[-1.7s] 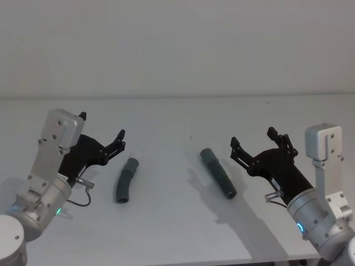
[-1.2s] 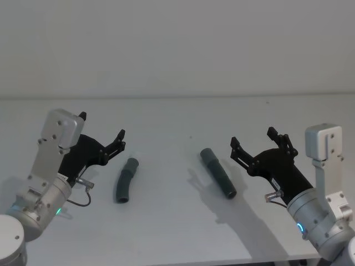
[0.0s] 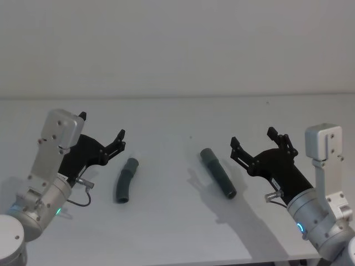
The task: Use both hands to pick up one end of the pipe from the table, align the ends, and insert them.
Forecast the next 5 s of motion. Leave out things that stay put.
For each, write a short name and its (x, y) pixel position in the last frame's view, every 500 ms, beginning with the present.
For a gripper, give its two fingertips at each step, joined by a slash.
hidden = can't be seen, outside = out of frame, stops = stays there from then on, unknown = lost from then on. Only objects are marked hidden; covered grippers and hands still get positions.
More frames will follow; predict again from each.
robot's left gripper: (86, 114)/(122, 131) (86, 114)/(122, 131) (89, 117)/(126, 134) (119, 130)/(155, 144) (133, 143)/(170, 157) (130, 152)/(166, 165) (126, 159)/(161, 171) (120, 162)/(154, 173) (113, 161)/(148, 172) (115, 163)/(148, 172) (116, 151)/(150, 160)

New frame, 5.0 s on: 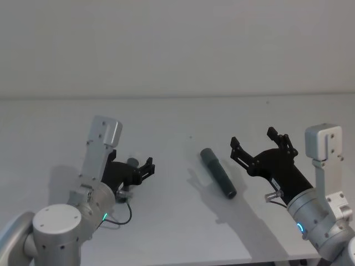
curved gray pipe with white connector: (126, 178) (126, 178) (126, 178) (128, 178) (130, 179) (131, 180) (127, 171) (120, 155) (117, 146) (120, 144) (126, 151)
robot's left gripper: (115, 151)/(149, 160) (118, 156)/(152, 164) (119, 159)/(152, 168) (123, 162)/(155, 171) (129, 166)/(147, 171) (130, 169)/(142, 172) (131, 161)/(142, 165) (123, 142)/(134, 147) (124, 131)/(133, 138) (130, 131)/(138, 139) (138, 138)/(143, 149)

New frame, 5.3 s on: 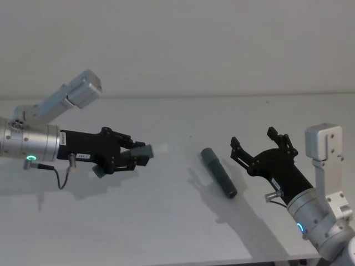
curved gray pipe with white connector: (129, 156) (134, 166) (135, 168) stops
straight gray pipe: (218, 173) (218, 173) (218, 173) (218, 173) (218, 173) (219, 172) (220, 172) (219, 168) (217, 154) (215, 144) (214, 142)
robot's left gripper: (145, 148)/(148, 159) (150, 158)/(152, 170) (152, 162)/(153, 173) stops
robot's right gripper: (233, 139)/(269, 128) (227, 146)/(263, 134) (215, 163)/(247, 149) (208, 175)/(238, 160) (206, 174)/(235, 159) (211, 170)/(227, 163) (215, 171)/(223, 168) (213, 167)/(221, 164) (210, 153)/(218, 148) (206, 143)/(213, 135) (207, 143)/(212, 133)

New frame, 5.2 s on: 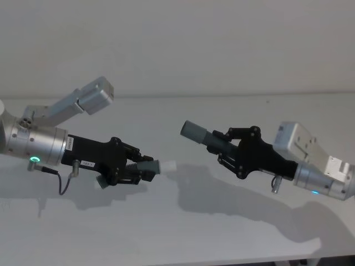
straight gray pipe: (214, 142) (221, 154) (224, 167) (225, 175) (223, 169) (220, 168) (216, 166) (213, 163) (211, 162) stops
robot's right gripper: (208, 146)/(212, 135) (217, 159)/(219, 147) (224, 179)/(224, 167) (223, 181)/(222, 169) (222, 174)/(221, 162) (218, 173)/(217, 162) (212, 170)/(212, 159) (210, 169)/(210, 158) (208, 166)/(208, 155) stops

